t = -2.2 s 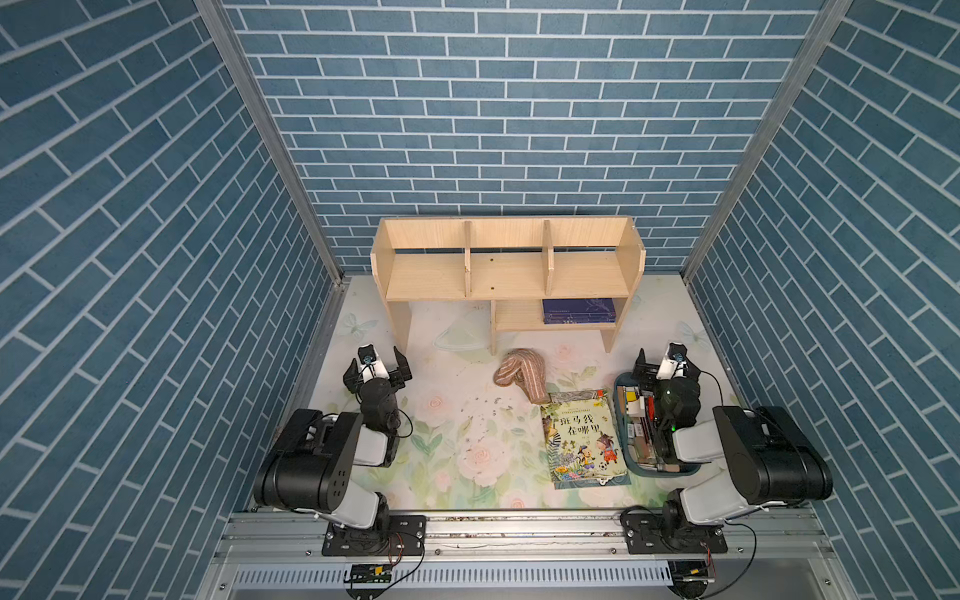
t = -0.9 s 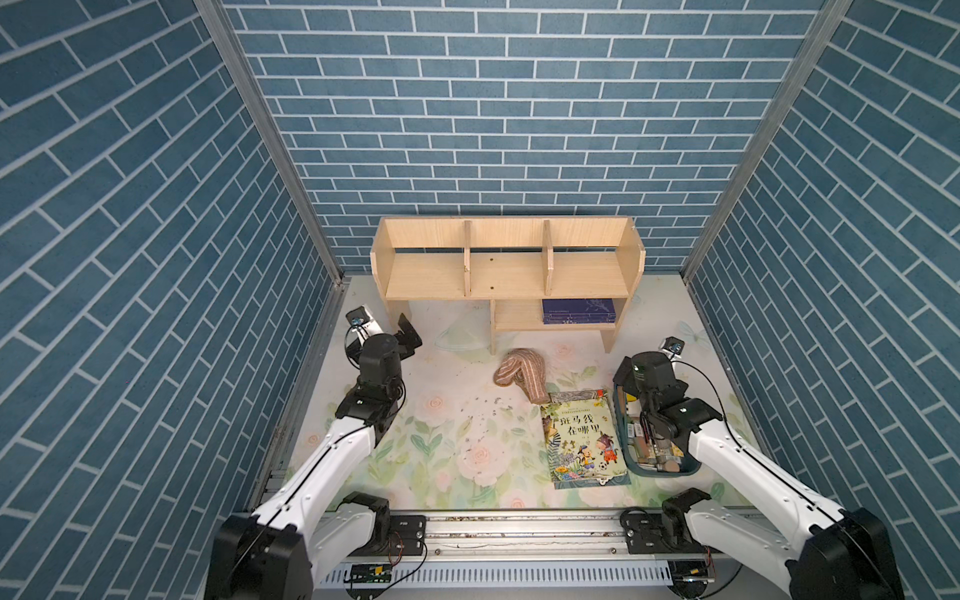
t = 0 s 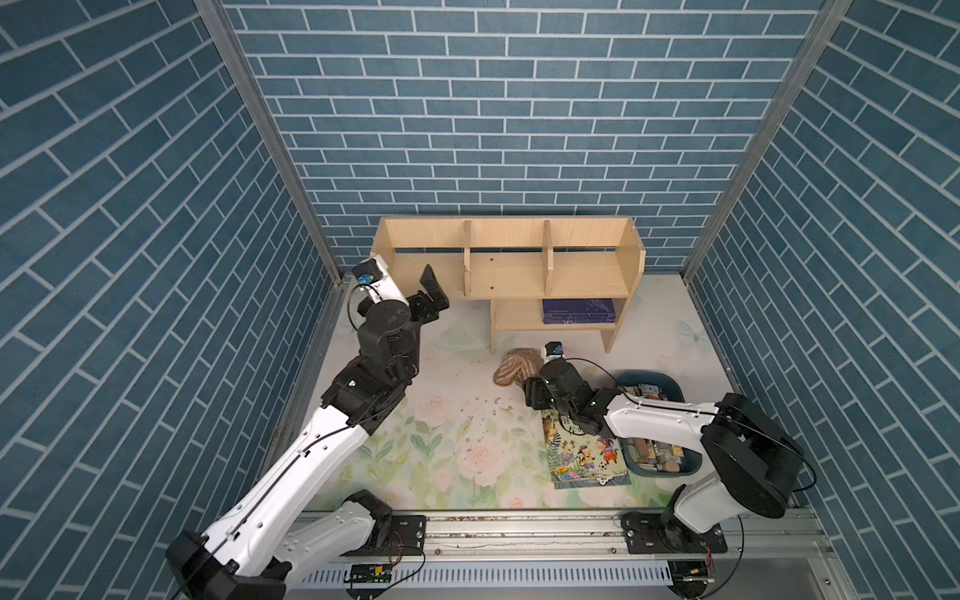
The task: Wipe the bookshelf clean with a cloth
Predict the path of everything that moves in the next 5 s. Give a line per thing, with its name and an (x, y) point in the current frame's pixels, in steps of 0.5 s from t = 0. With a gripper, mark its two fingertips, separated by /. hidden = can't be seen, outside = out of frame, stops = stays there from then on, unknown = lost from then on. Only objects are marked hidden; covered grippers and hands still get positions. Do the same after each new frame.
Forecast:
striped pink cloth: (521, 372) (510, 349) (497, 323) (494, 338) (492, 344) (529, 335) (591, 307) (567, 312) (476, 323) (538, 341) (601, 325)
robot's left gripper: (386, 284)/(430, 268) (337, 294)/(375, 270) (356, 284)/(385, 266) (368, 280)/(387, 271) (375, 279)/(383, 276) stops
robot's right gripper: (524, 384)/(545, 383) (522, 361)/(523, 361) (498, 295)/(499, 295) (495, 343)/(495, 343) (492, 315)/(492, 315) (500, 312)/(500, 312) (604, 293)/(604, 293) (571, 300)/(571, 300) (466, 296)/(467, 296) (524, 334)/(525, 334) (629, 309)/(630, 309)

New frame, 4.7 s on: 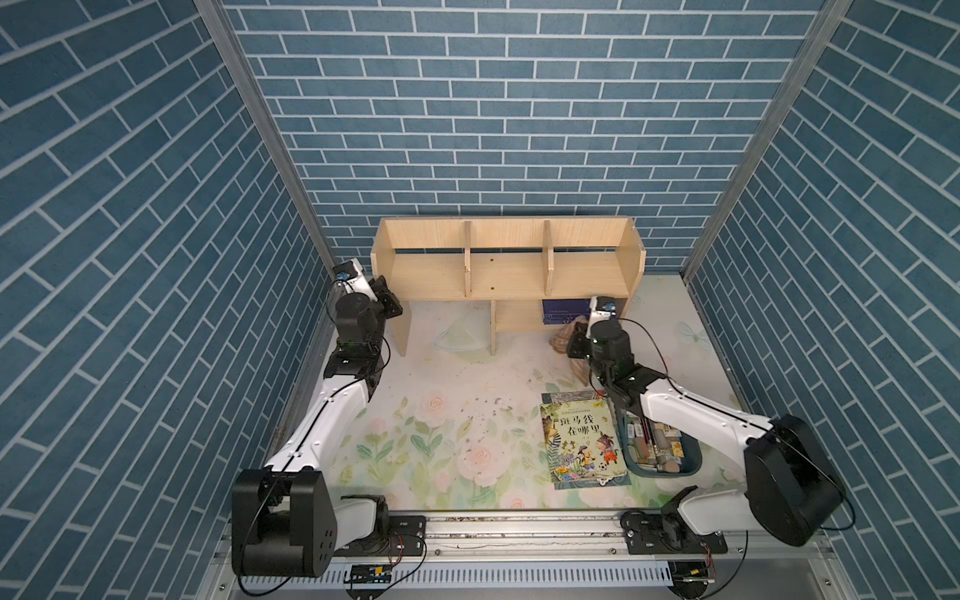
striped pink cloth: (573, 345) (619, 312) (574, 352) (535, 379) (521, 356) (477, 317) (447, 333) (488, 322) (517, 311) (505, 314) (554, 313)
robot's right gripper: (576, 325)/(577, 325) (633, 291)/(634, 291) (538, 352)/(538, 352) (521, 370)/(552, 368) (527, 362)/(528, 362) (480, 289)/(480, 289) (422, 309)/(423, 309) (545, 299)/(546, 299) (503, 311)/(504, 311) (499, 344)/(500, 344) (551, 304)/(552, 303)

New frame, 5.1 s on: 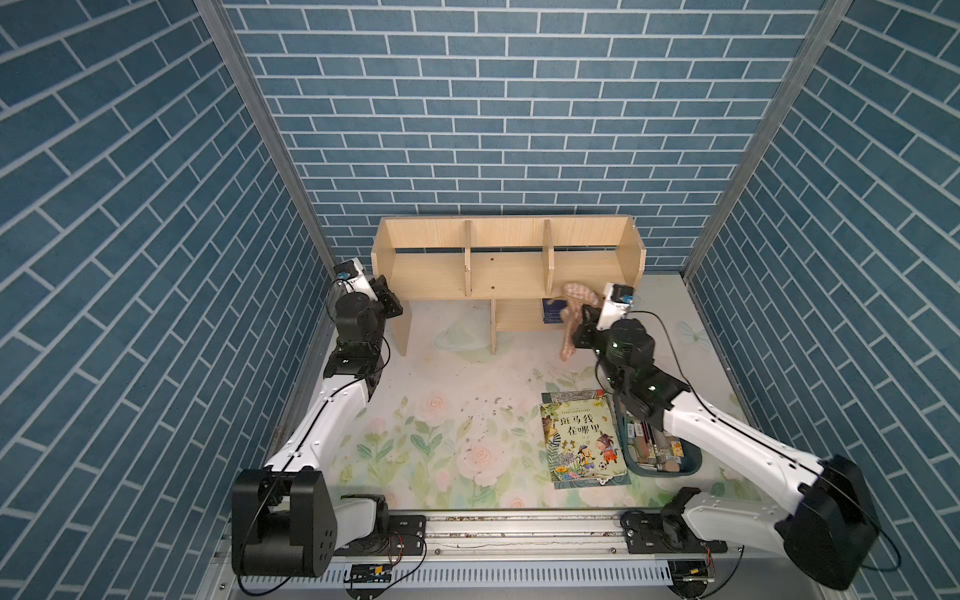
striped pink cloth: (578, 312) (608, 344) (574, 348) (499, 339) (494, 318) (502, 321) (500, 332) (510, 339) (513, 343) (500, 338) (450, 319)
robot's left gripper: (378, 280)/(385, 278) (378, 280)/(385, 278) (378, 280)/(385, 278) (378, 280)/(385, 278) (378, 280)/(385, 278) (376, 292)/(400, 284) (427, 292)/(446, 295) (504, 322)/(516, 335) (501, 337)/(520, 369) (503, 343)/(504, 345) (438, 324)/(441, 325)
robot's right gripper: (584, 305)/(585, 305) (620, 330)/(621, 330) (577, 338)/(578, 338) (505, 327)/(506, 327) (496, 315)/(497, 314) (502, 332)/(502, 331) (493, 337)/(493, 336) (505, 343)/(505, 342) (511, 344)/(511, 344) (507, 339)/(508, 336) (629, 268)/(668, 281)

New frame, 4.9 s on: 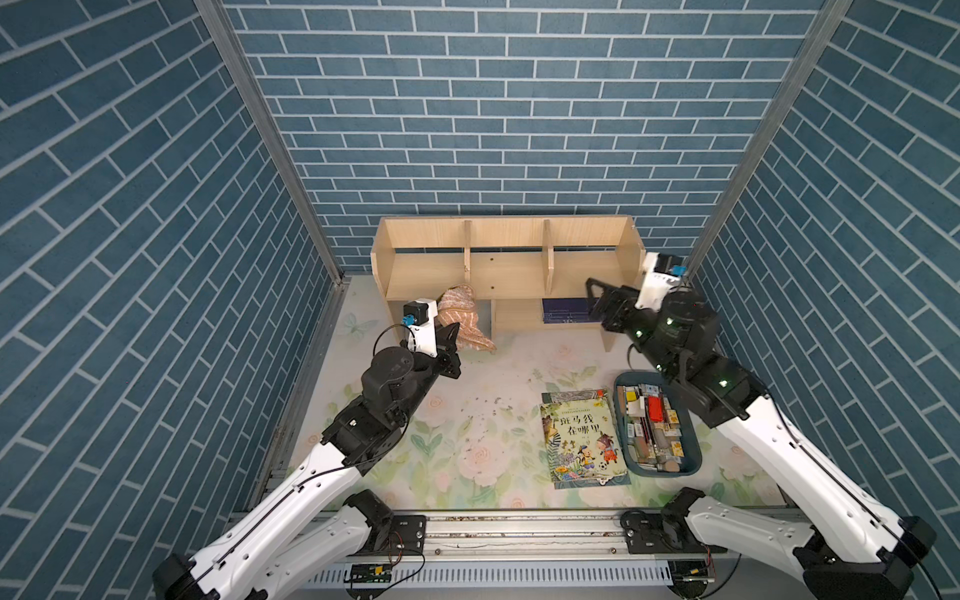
striped pink cloth: (462, 316) (416, 326) (402, 324) (400, 318) (396, 335) (389, 320) (390, 318) (390, 313) (390, 323) (381, 234) (391, 219)
robot's left gripper: (455, 321)/(457, 322) (403, 330)/(406, 329) (397, 330)/(399, 329) (394, 309)/(395, 308) (390, 347)/(391, 346) (382, 323)/(383, 322) (391, 343)/(392, 342) (383, 308)/(385, 307) (389, 347)/(390, 346) (364, 218)/(366, 217) (390, 233)/(392, 232)
robot's right gripper: (587, 282)/(619, 288) (639, 275)/(677, 284) (627, 277)/(649, 279) (631, 285)/(635, 285) stops

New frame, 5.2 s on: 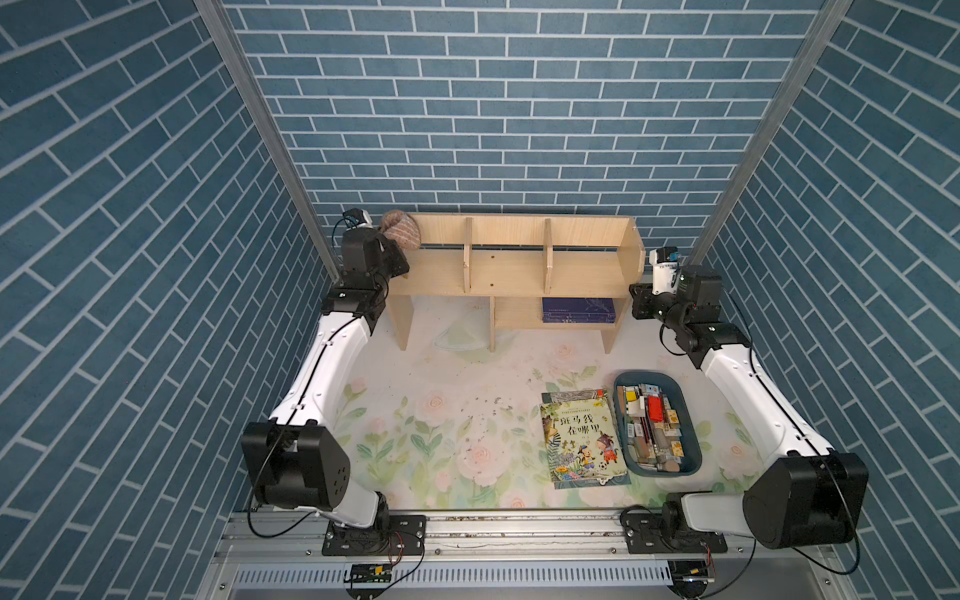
striped pink cloth: (399, 231) (426, 243) (444, 255) (439, 255) (430, 254) (420, 221) (423, 199) (439, 208) (433, 220) (439, 248) (445, 250)
robot's left gripper: (385, 247)/(387, 246) (415, 253)/(417, 252) (406, 262)/(439, 254) (413, 253)/(438, 247) (417, 261)/(419, 260) (430, 225)/(433, 224) (397, 193)/(400, 192) (458, 203)/(461, 203) (398, 221)/(401, 220) (425, 271)/(428, 270) (432, 260)/(435, 260)

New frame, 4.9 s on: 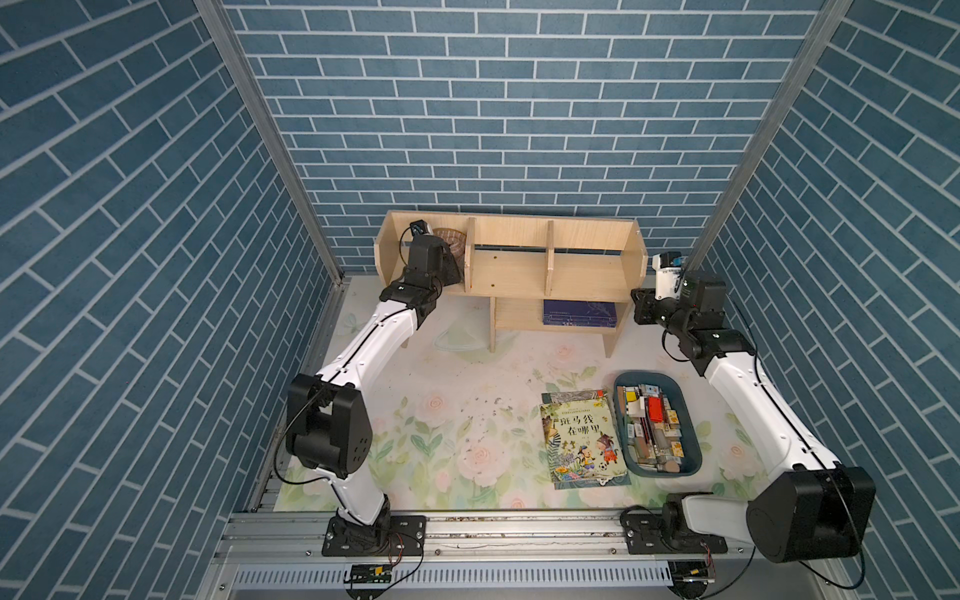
striped pink cloth: (449, 249) (429, 254) (439, 249) (434, 252) (448, 255) (447, 230) (521, 249) (529, 253) (534, 250) (520, 251) (525, 256)
robot's left gripper: (440, 260)/(442, 259) (407, 272)/(410, 271) (429, 252)/(432, 251) (418, 263)/(420, 263) (430, 265)/(433, 264) (420, 239)/(423, 238) (516, 252)/(518, 252) (511, 271)/(514, 270) (523, 264)/(526, 264) (503, 262)/(506, 261) (514, 268)/(516, 268)
robot's right gripper: (634, 292)/(638, 292) (635, 291)/(638, 291) (635, 291)/(638, 291) (635, 291)/(638, 291) (635, 292)/(639, 292) (642, 277)/(662, 278) (639, 277)/(661, 280) (637, 277)/(655, 279) (637, 282)/(641, 282) (637, 282)/(641, 282) (637, 278)/(655, 280)

